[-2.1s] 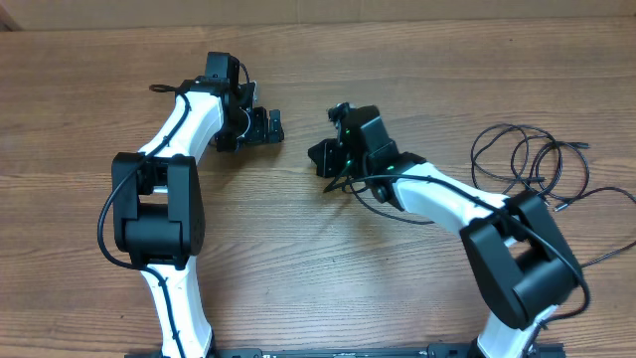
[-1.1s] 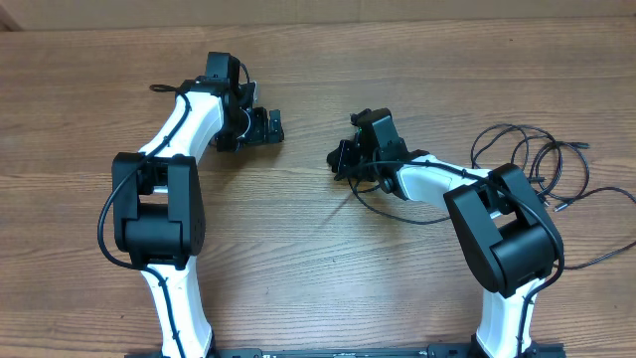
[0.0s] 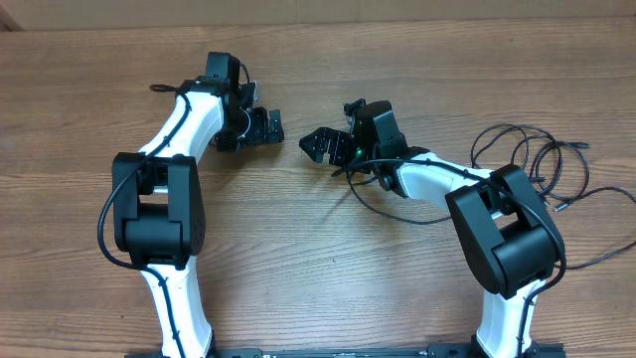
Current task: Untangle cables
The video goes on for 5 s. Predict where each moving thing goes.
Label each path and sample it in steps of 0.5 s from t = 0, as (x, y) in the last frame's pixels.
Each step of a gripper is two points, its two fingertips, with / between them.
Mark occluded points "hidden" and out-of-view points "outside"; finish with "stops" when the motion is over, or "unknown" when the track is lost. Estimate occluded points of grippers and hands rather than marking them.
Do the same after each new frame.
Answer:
robot's right gripper: (305, 145)/(335, 153) (305, 145)/(336, 153) (315, 153)/(331, 157) (324, 161)/(324, 161) (365, 154)/(365, 154) (449, 165)/(449, 165) (428, 180)/(428, 180) (369, 155)/(384, 158) (350, 176)/(376, 175) (354, 208)/(375, 204) (360, 208)/(374, 205)

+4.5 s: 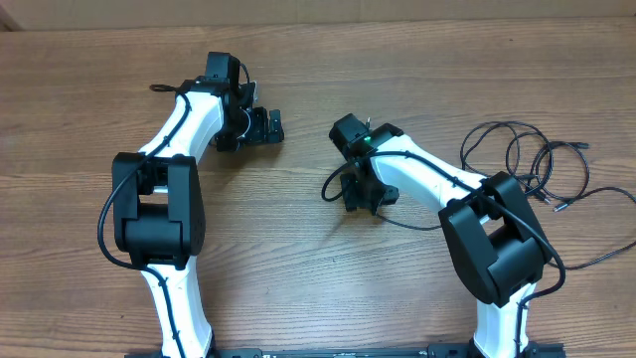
black USB cable: (493, 174) (493, 174) (493, 174) (500, 176) (509, 176) stops
robot's right gripper: (354, 208)/(375, 204) (360, 208)/(374, 205) (364, 206)/(364, 206) (401, 191)/(401, 191) (439, 172)/(439, 172) (491, 169)/(491, 169) (463, 142)/(479, 153) (405, 125)/(445, 140) (397, 117)/(437, 129) stops

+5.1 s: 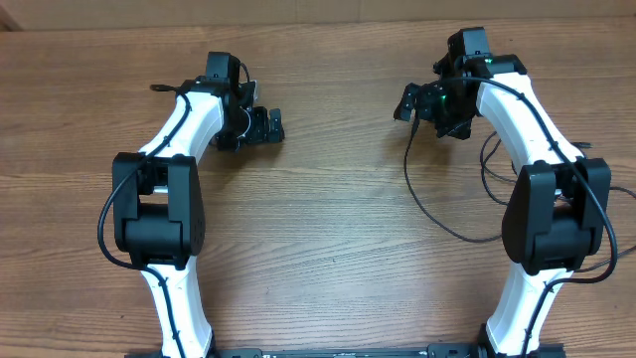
robot's left gripper: (245, 143)/(283, 136) (244, 145)/(283, 138) (231, 102)/(276, 97) (218, 114)/(266, 114) (223, 143)/(268, 149) (213, 187)/(259, 193) (211, 212)/(256, 217) (211, 223)/(256, 227) (209, 240)/(254, 243) (197, 214)/(246, 220) (189, 208)/(242, 214)

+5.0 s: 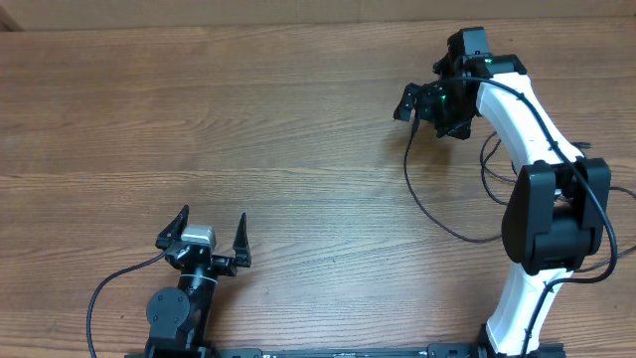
robot's right gripper: (397, 117)/(437, 129) (397, 117)/(437, 129) (397, 117)/(437, 129) (397, 117)/(437, 129) (396, 117)/(435, 129) (371, 96)/(416, 102) (410, 75)/(465, 76) (530, 185)/(600, 182) (522, 214)/(588, 211) (509, 192)/(571, 183) (508, 197)/(571, 173)

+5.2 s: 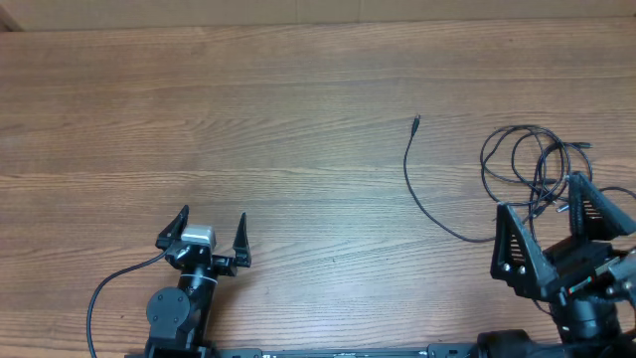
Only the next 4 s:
robot's right gripper: (512, 204)/(577, 174) (499, 230)/(563, 195) (476, 202)/(529, 185) (456, 202)/(506, 199) stops

